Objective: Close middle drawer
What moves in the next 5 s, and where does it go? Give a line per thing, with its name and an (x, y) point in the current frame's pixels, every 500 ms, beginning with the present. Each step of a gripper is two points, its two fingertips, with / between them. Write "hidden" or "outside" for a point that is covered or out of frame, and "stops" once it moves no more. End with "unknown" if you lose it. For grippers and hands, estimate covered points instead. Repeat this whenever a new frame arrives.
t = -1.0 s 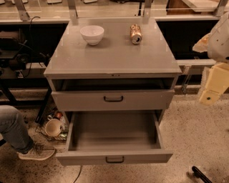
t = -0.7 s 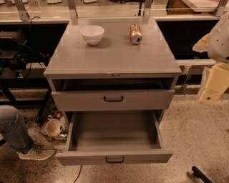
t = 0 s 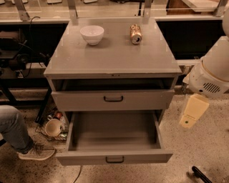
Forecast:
grey drawer with black handle: (114, 137) (114, 137) (114, 137) (114, 137) (114, 137) (114, 137) (114, 137) (114, 136) (114, 133) stops
robot gripper: (185, 130)/(180, 123) (177, 140)/(172, 134) (157, 165)/(154, 160) (150, 170)/(147, 165) (148, 174)/(145, 169) (147, 177)/(144, 172) (148, 174)/(145, 169) (146, 167)/(143, 162) (141, 163)/(139, 158) (141, 162)/(139, 157) (142, 158)/(140, 153)

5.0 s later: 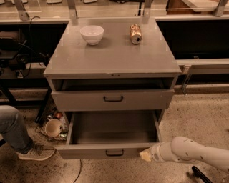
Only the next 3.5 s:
grey drawer with black handle: (114, 132) (114, 129) (114, 123) (114, 120) (114, 117) (114, 114) stops
robot gripper: (142, 158)/(140, 153) (141, 153)/(139, 148) (141, 148)/(139, 143) (140, 141)/(138, 137) (139, 137)/(138, 132) (138, 133)/(136, 128) (137, 130)/(135, 126) (136, 129)/(134, 124)

